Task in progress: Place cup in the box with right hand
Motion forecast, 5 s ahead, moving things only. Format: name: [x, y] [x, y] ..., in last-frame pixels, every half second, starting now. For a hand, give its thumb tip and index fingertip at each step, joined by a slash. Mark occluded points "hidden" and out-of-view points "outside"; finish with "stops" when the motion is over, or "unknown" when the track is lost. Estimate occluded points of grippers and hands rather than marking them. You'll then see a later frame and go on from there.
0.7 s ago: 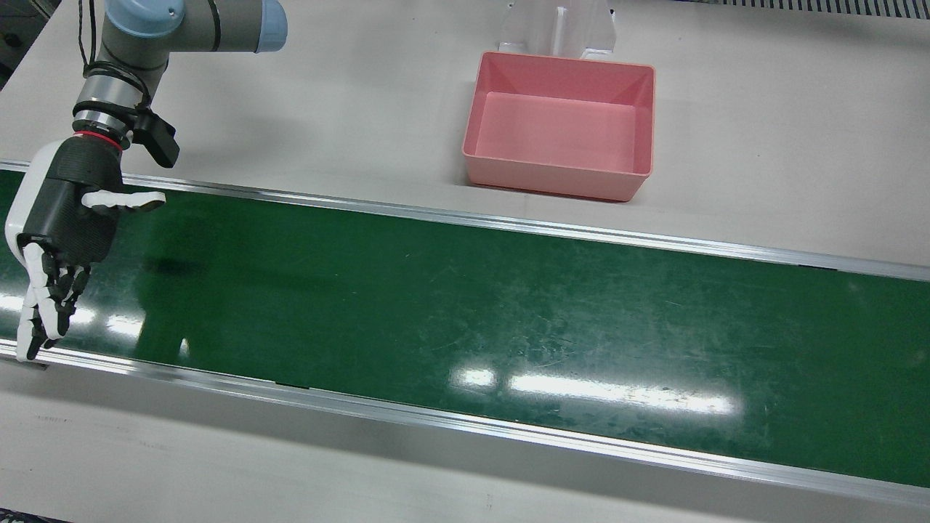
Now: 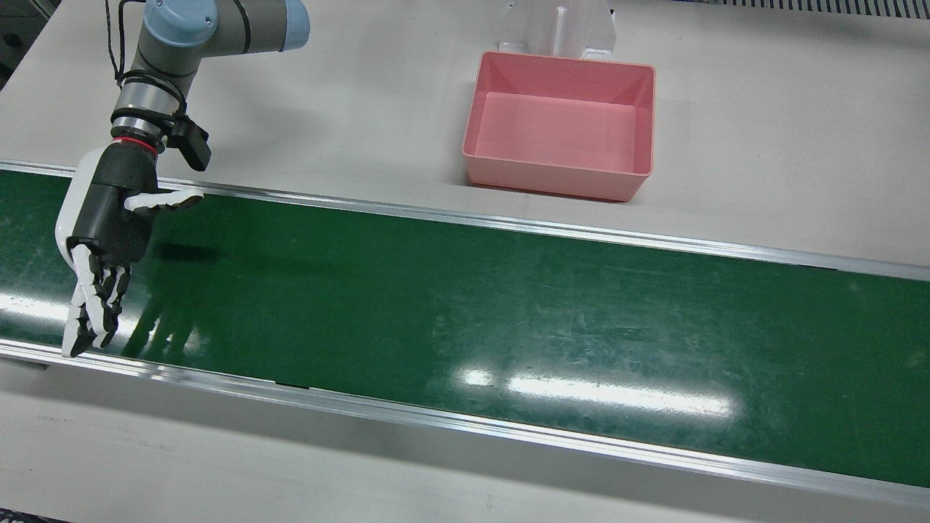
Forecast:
light blue plastic cup: hidden hidden hidden [806, 352] [709, 338] [600, 322] [491, 306] [393, 293] [297, 281] [212, 271] [169, 249]
white and black robot hand: [201, 195]/[100, 331] [201, 195]/[102, 332] [201, 195]/[104, 332] [201, 195]/[106, 333] [201, 199]/[104, 337] [201, 203]/[101, 342] [201, 208]/[99, 347] [212, 207]/[117, 345] [221, 209]/[134, 341] [206, 230]/[151, 325] [217, 231]/[190, 296]

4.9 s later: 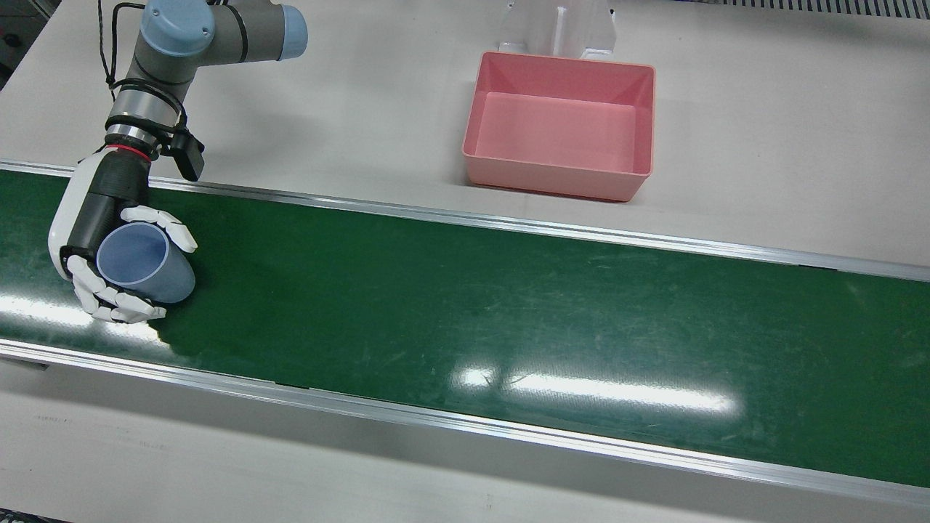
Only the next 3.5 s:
light blue plastic cup: [145, 263] [261, 195] [378, 127] [483, 71] [516, 89] [549, 107] [559, 112] [559, 112]
white and black robot hand: [195, 247]/[164, 312] [303, 170]/[287, 234] [411, 94]/[410, 156] [504, 26]/[514, 90] [504, 15]/[504, 102] [503, 4]/[494, 113] [332, 48]/[299, 170] [103, 110]/[42, 241]

